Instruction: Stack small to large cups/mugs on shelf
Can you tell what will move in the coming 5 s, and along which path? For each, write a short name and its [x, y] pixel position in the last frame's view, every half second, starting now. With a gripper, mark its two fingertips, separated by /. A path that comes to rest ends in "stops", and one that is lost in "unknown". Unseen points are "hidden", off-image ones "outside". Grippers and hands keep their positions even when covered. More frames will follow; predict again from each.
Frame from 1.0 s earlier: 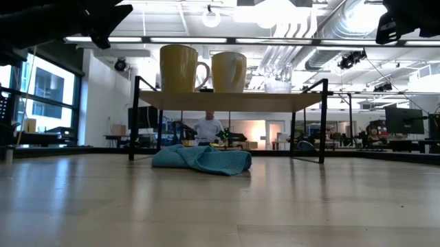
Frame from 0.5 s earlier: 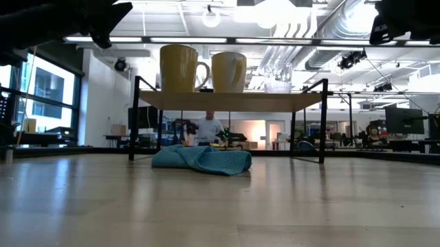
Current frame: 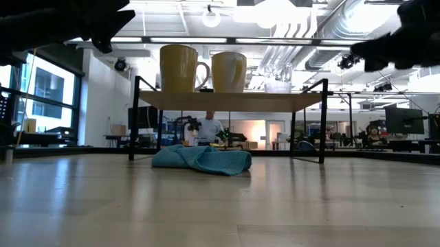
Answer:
left gripper: [135, 13]/[130, 2] [137, 19]/[132, 8] [138, 25]/[134, 14] [137, 29]/[133, 18] [132, 31]/[126, 18] [125, 32]/[117, 20] [116, 42]/[104, 28] [114, 52]/[100, 38] [110, 42]/[96, 28] stops
right gripper: [350, 49]/[353, 47] [349, 52]/[352, 49] [348, 55]/[351, 52] stops

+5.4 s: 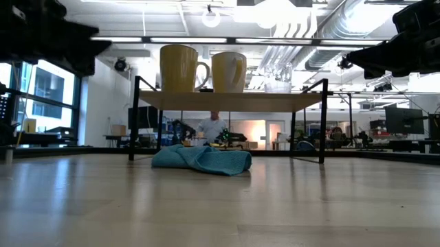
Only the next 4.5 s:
left gripper: [112, 43]/[99, 30] [113, 56]/[101, 43] stops

